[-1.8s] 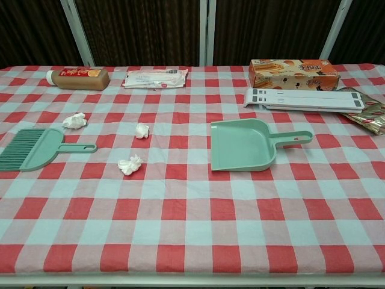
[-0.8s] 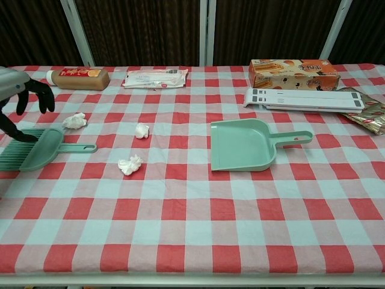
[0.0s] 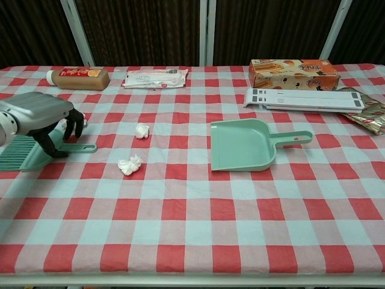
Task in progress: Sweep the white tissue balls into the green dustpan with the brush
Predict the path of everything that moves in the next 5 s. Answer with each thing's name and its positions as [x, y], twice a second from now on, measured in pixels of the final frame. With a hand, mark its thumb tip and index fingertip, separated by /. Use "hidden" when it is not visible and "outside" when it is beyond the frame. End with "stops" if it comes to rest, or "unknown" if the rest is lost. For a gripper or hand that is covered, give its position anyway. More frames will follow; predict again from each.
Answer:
green hand brush: [41, 149] [41, 149] [41, 150] [44, 149] [46, 135] [36, 119] [35, 120] [35, 120] [34, 121] [29, 112] [38, 104]
green dustpan: [249, 144] [249, 144] [249, 144] [249, 144] [249, 144] [249, 144] [249, 144] [249, 144] [248, 143] [252, 125] [247, 110]
left robot hand: [67, 155]/[78, 136] [69, 155]/[80, 141] [70, 155]/[79, 143] [73, 151]/[80, 139] [71, 131]/[74, 118] [58, 111]/[56, 99] [56, 111]/[54, 99] [57, 112]/[54, 100] [56, 113]/[53, 100] [51, 104]/[49, 92] [59, 94]/[57, 84]
right robot hand: outside outside outside outside outside [332, 135]/[305, 101] [304, 148]/[286, 126] [295, 146]/[281, 130] [290, 144]/[278, 130] [296, 127]/[285, 114] [293, 112]/[281, 98]

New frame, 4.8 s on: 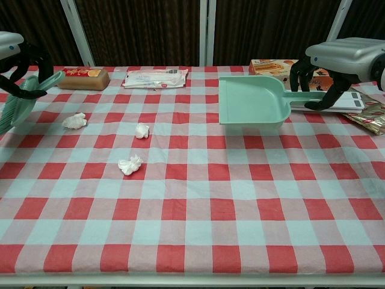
green hand brush: [23, 102] [61, 107] [97, 114] [121, 116] [148, 117] [144, 112] [121, 114] [130, 123] [154, 120] [159, 115] [146, 115]
green dustpan: [260, 100] [229, 125] [217, 135] [207, 136] [201, 137] [201, 139] [203, 142] [198, 143] [191, 143] [191, 143] [200, 145]
white tissue ball: [75, 121] [75, 121] [95, 125] [120, 129] [143, 134] [147, 136] [145, 135] [147, 135] [159, 133] [169, 134] [178, 139]
white tissue ball: [142, 131] [142, 131] [142, 131] [142, 131] [156, 130] [159, 132] [155, 132] [157, 131] [166, 129] [174, 128] [182, 131]
white tissue ball: [130, 165] [130, 165] [130, 165] [130, 165] [130, 165] [132, 165] [132, 165] [135, 166] [149, 170] [153, 172] [161, 172]
left robot hand: [46, 93]/[43, 82] [78, 96]/[77, 86] [115, 104]/[115, 95] [140, 103]/[138, 95] [164, 98]/[162, 90] [157, 85]/[155, 79] [133, 90]/[131, 83] [142, 100]/[138, 93] [166, 95]/[161, 89] [170, 89]/[166, 82] [155, 87]/[151, 80]
right robot hand: [306, 105]/[295, 91] [273, 122]/[261, 110] [257, 130]/[246, 119] [246, 132]/[236, 120] [241, 132]/[231, 120] [241, 133]/[231, 121] [244, 134]/[234, 123] [239, 136]/[229, 124] [232, 137]/[223, 124] [232, 138]/[223, 125] [242, 139]/[233, 126]

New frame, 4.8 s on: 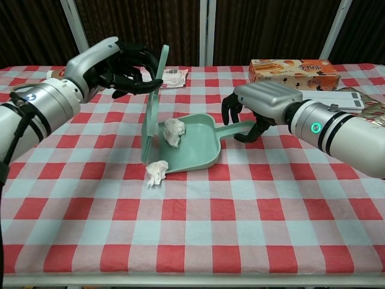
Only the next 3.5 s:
green hand brush: [152, 111] [136, 122] [155, 134] [175, 129] [176, 116] [131, 113] [86, 118] [88, 141]
green dustpan: [194, 141] [211, 150] [200, 148] [193, 149] [194, 144] [201, 144] [206, 144] [206, 144]
white tissue ball: [172, 135] [186, 145] [176, 144] [185, 145] [197, 138] [204, 137] [209, 138] [209, 138]
white tissue ball: [176, 127] [189, 137] [180, 136] [186, 138] [190, 131] [196, 130] [200, 131] [200, 131]
white tissue ball: [156, 172] [169, 172] [167, 164] [181, 158] [192, 154] [203, 154] [211, 155] [211, 155]
left robot hand: [162, 82]/[158, 75] [145, 95]/[140, 88] [166, 109]/[160, 102] [186, 102]/[180, 96] [185, 87]/[179, 82] [143, 90]/[139, 83] [103, 103]/[104, 88] [103, 128]/[122, 92]
right robot hand: [235, 137]/[226, 124] [253, 141]/[242, 129] [243, 140]/[232, 128] [234, 141]/[225, 128] [235, 138]/[227, 125] [254, 144]/[235, 109] [283, 145]/[256, 84] [329, 116]/[307, 47]

